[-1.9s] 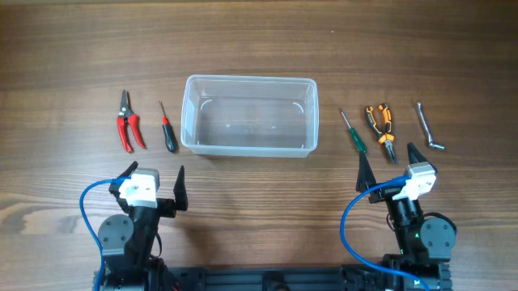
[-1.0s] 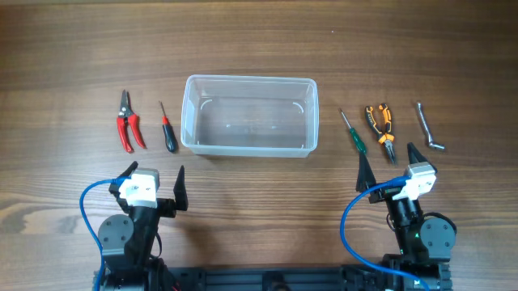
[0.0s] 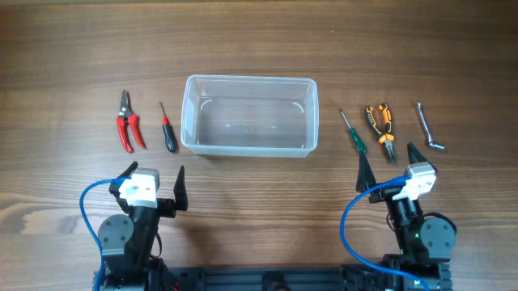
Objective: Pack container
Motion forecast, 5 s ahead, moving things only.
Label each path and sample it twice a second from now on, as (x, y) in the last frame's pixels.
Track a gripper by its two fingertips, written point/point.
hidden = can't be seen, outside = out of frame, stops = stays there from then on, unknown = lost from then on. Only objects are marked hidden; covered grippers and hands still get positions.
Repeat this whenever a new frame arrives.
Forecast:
robot's right gripper: (363, 152)/(407, 144) (363, 152)/(407, 144) (363, 152)/(407, 144) (363, 152)/(407, 144) (364, 151)/(405, 145) (367, 147)/(406, 146) (378, 62)/(424, 61) (385, 80)/(413, 72) (382, 103)/(401, 100) (377, 123)/(395, 119) (381, 123)/(399, 121)

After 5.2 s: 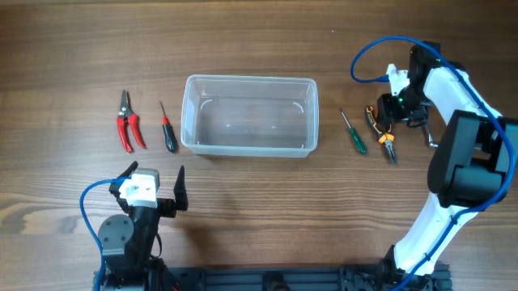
orange and black pliers: (383, 131) (383, 131) (383, 133) (381, 71) (250, 95) (250, 99) (259, 136) stops
robot's right gripper: (380, 120)/(398, 118) (384, 124)/(391, 124) (386, 127)/(388, 127) (396, 50)/(398, 49) (242, 81)/(243, 78) (243, 85)/(244, 82) (255, 128)/(256, 126) (246, 121)/(253, 111) (346, 71)/(353, 69) (356, 106)/(363, 105) (350, 144)/(358, 143)

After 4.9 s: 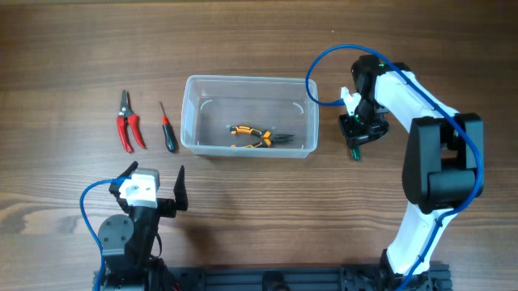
green screwdriver: (353, 137) (353, 130) hidden hidden hidden hidden hidden (264, 118) stops
robot's right gripper: (350, 145)/(358, 143) (352, 143)/(354, 142) (362, 51)/(364, 50) (271, 86)/(272, 83) (257, 114)/(257, 112) (253, 103)/(254, 100) (265, 114)/(266, 112) (265, 131)/(274, 110) (332, 54)/(360, 38) (438, 81)/(462, 80) (423, 117)/(437, 117)

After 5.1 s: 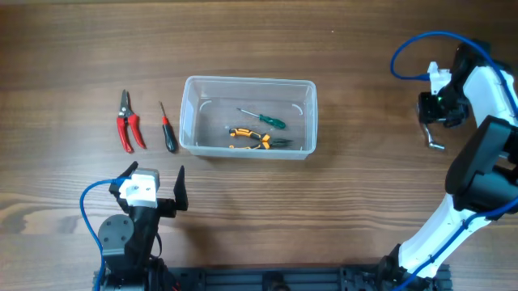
silver L-shaped socket wrench: (428, 129) (428, 129) (421, 129) (414, 128) (366, 63) (254, 81) (249, 117) (248, 119) (249, 125) stops
robot's right gripper: (421, 120)/(435, 119) (419, 126)/(430, 125) (418, 129)/(422, 129) (410, 124)/(410, 124) (355, 43)/(356, 43) (242, 85)/(243, 85) (246, 121)/(246, 120) (247, 119)/(247, 119) (247, 124)/(249, 116) (252, 73)/(260, 63) (450, 52)/(485, 55)

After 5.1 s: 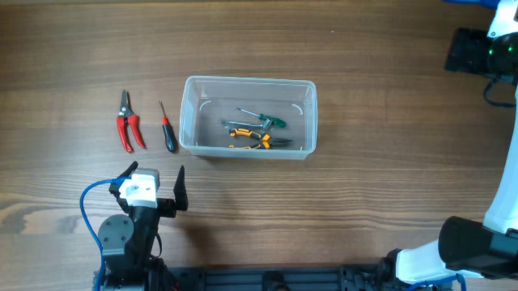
red-handled snips: (129, 124) (129, 124) (129, 124) (129, 124) (129, 124) (129, 124) (129, 124) (130, 123) (132, 122) (121, 108) (125, 76)
robot's left gripper: (138, 163)/(181, 167) (138, 163)/(181, 167) (128, 154)/(175, 158) (123, 125)/(168, 118) (127, 132)/(150, 128) (110, 150)/(130, 139) (95, 134)/(113, 124) (102, 139)/(123, 129) (114, 138)/(135, 129) (126, 134)/(127, 133) (92, 73)/(92, 73)

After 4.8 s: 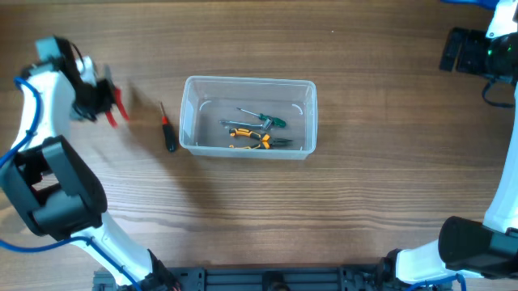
red-handled snips: (113, 98) (144, 44) (243, 89) (244, 103) (246, 118) (247, 126) stops
robot's left gripper: (110, 110)/(111, 110) (143, 57)/(143, 57) (232, 93)/(233, 93) (236, 95)/(236, 95) (237, 116)/(237, 116) (237, 116)/(241, 124) (210, 52)/(225, 64) (128, 92)/(140, 88) (159, 143)/(168, 140) (158, 142)/(173, 135) (154, 139)/(168, 131)

